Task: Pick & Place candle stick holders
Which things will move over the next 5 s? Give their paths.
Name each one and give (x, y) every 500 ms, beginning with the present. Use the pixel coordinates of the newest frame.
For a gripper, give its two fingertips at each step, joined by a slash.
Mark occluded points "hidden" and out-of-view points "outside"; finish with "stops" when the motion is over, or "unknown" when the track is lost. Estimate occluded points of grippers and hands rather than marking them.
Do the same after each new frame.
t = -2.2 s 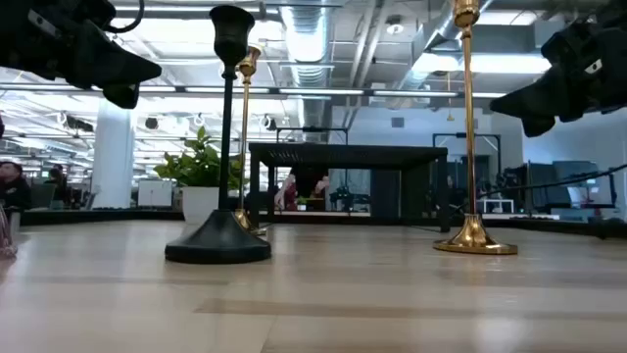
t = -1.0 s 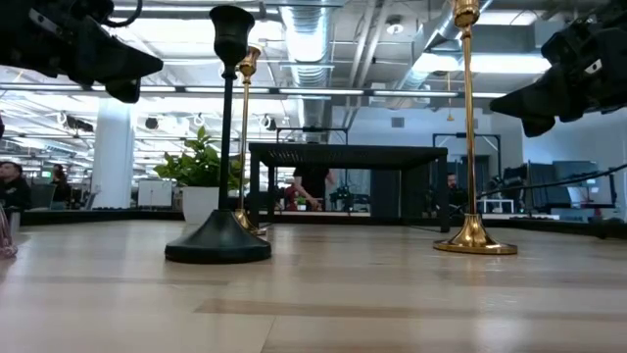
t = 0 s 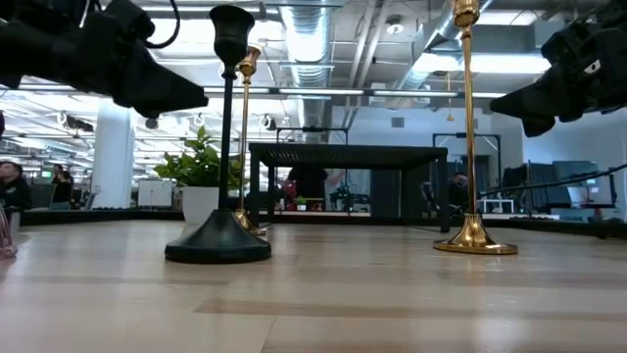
gold candlestick holder: (244, 141) (244, 141) (244, 141) (244, 141) (244, 141) (244, 140) (249, 120) (276, 55) (291, 42) (302, 80) (306, 103)
robot's left gripper: (208, 100)/(203, 92) (228, 118)/(229, 112) (246, 131)/(249, 124) (251, 134)/(254, 128) (251, 132)/(253, 129) (252, 131)/(252, 130) (254, 115)/(254, 115) (287, 35)/(288, 34) (294, 37)/(295, 37) (307, 72)/(307, 72) (310, 93)/(310, 93)

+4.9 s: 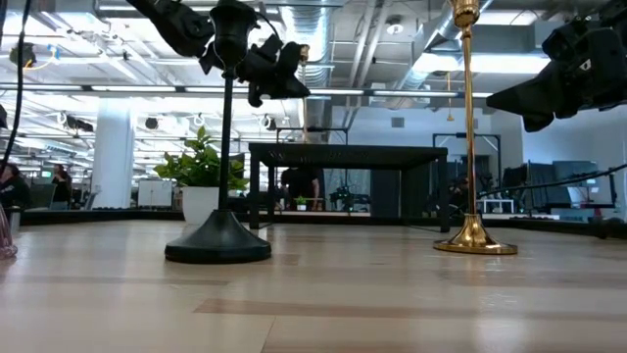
robot's left gripper: (308, 93)/(309, 93) (311, 96)/(312, 95) (311, 98)/(313, 97) (317, 110)/(320, 108) (313, 111)/(321, 105) (289, 86)/(297, 79) (251, 41)/(252, 33) (232, 65)/(232, 64) (227, 62)/(227, 62) (219, 71)/(219, 71) (200, 95)/(200, 95)

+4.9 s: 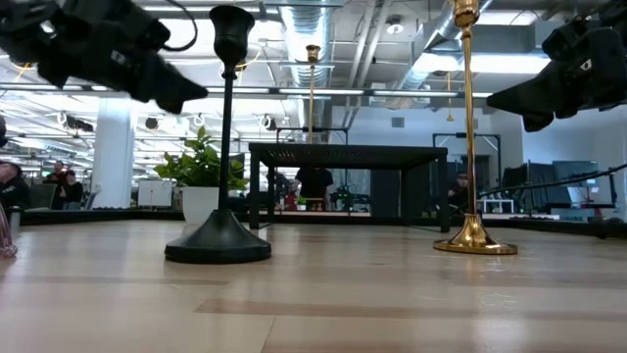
gold candlestick holder: (471, 124) (471, 124) (471, 124) (471, 124) (471, 124) (471, 124) (471, 124) (471, 124) (471, 124) (475, 122) (449, 82)
robot's left gripper: (204, 94)/(204, 94) (193, 105)/(193, 104) (194, 102)/(194, 102) (196, 95)/(196, 95) stops
robot's right gripper: (487, 103)/(487, 103) (487, 104)/(487, 104) (500, 93)/(500, 93) (520, 94)/(520, 94) (510, 105)/(494, 113) (498, 81)/(478, 93) (476, 92)/(458, 105) (465, 86)/(441, 105) (468, 87)/(449, 101) (459, 93)/(455, 96) (419, 76)/(418, 76)

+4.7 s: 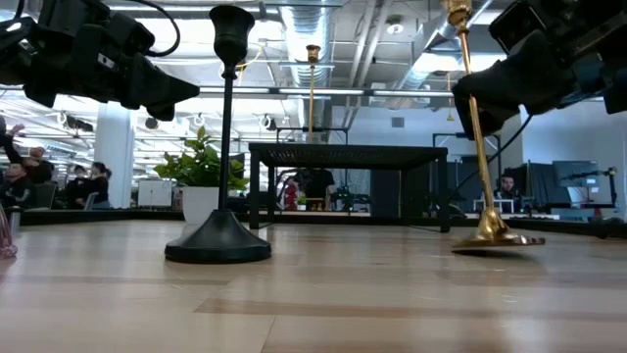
gold candlestick holder: (477, 121) (431, 57) (402, 30) (387, 45) (376, 70) (367, 93) (373, 99) (376, 104) stops
robot's right gripper: (454, 86)/(452, 87) (400, 53)/(399, 54) (394, 10)/(394, 10) (379, 29)/(379, 29) (367, 53)/(367, 53) (361, 81)/(361, 81) (367, 84)/(367, 84) (368, 92)/(368, 92) (369, 93)/(370, 95) (372, 76)/(374, 84) (410, 41)/(412, 55)

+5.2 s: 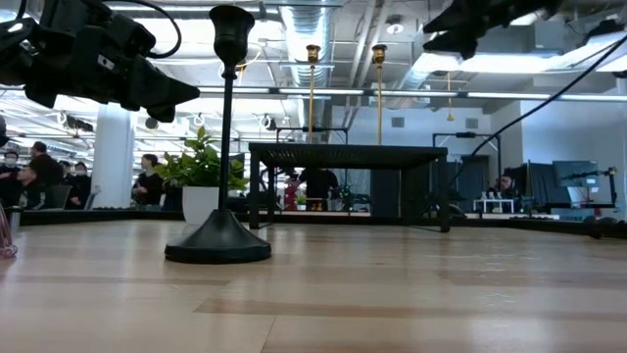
robot's left gripper: (197, 93)/(197, 93) (197, 93)/(197, 93) (197, 93)/(197, 93) (173, 72)/(172, 72) (176, 6)/(176, 6) (164, 56)/(164, 56) (173, 102)/(173, 102) (165, 113)/(164, 113) (178, 112)/(162, 106) (199, 115)/(153, 101) (244, 136)/(190, 115)
robot's right gripper: (424, 29)/(424, 45) (450, 10)/(445, 20) (451, 6)/(450, 7) (430, 16)/(430, 16) outside outside stops

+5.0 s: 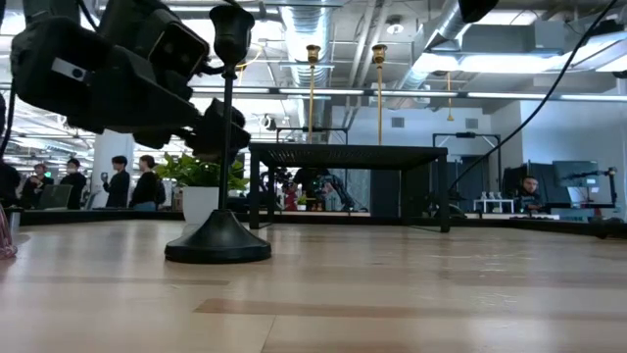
black candlestick holder: (224, 136) (224, 136) (224, 136) (223, 135) (223, 137) (224, 90) (261, 47) (303, 52) (316, 69) (329, 85) (342, 102)
robot's left gripper: (244, 136)/(190, 115) (240, 130)/(191, 107) (249, 124)/(213, 103) (237, 117)/(227, 110) (239, 114)/(236, 112) (240, 67)/(239, 65) (272, 37)/(271, 35) (309, 47)/(309, 47) (321, 83)/(321, 82) (330, 94)/(330, 93) (348, 96)/(349, 95)

